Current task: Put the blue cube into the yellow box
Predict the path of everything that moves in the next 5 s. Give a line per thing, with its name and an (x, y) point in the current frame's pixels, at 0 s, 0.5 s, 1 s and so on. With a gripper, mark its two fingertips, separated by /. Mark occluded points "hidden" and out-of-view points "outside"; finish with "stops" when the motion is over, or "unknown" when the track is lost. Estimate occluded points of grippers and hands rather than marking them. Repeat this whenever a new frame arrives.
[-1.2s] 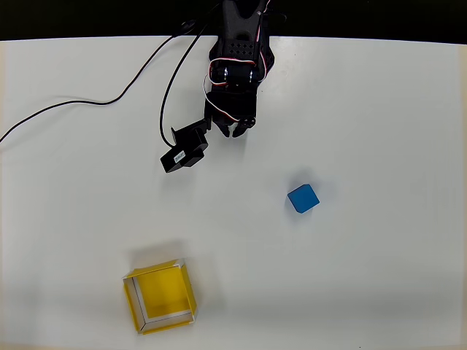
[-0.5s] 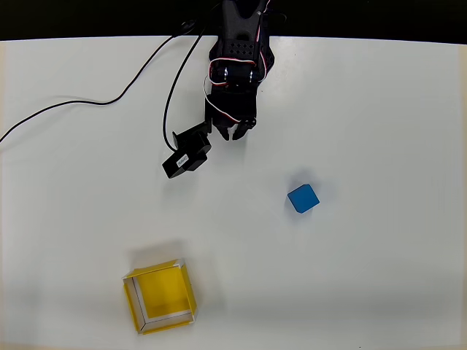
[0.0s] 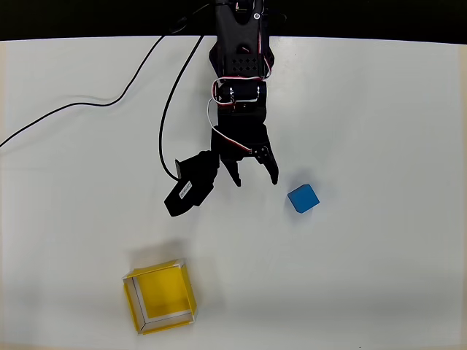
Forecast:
blue cube: (304, 198) (304, 198) (304, 198) (304, 198) (302, 200) (299, 203) (296, 207) (248, 254) (193, 291) (153, 294) (149, 291)
gripper: (242, 188)/(271, 188) (273, 202)/(317, 192) (284, 214)/(327, 199) (286, 207)/(327, 192) (289, 206)/(324, 193) (293, 206)/(312, 198) (292, 209)/(308, 200) (243, 270)/(263, 266) (173, 305)/(195, 307) (135, 296)/(156, 299) (136, 294)/(156, 298)

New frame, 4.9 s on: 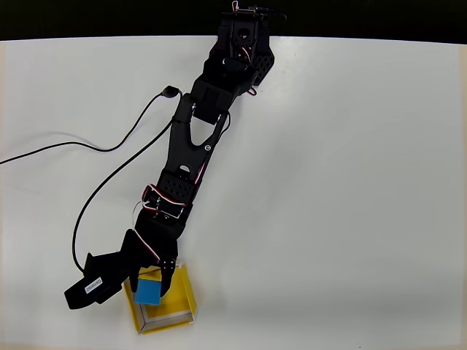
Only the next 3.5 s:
gripper: (135, 294)/(155, 298) (137, 294)/(168, 301) (140, 291)/(157, 295) (212, 240)/(212, 240) (223, 186)/(223, 186) (226, 156)/(226, 156) (230, 136)/(230, 136) (230, 136)/(230, 136)

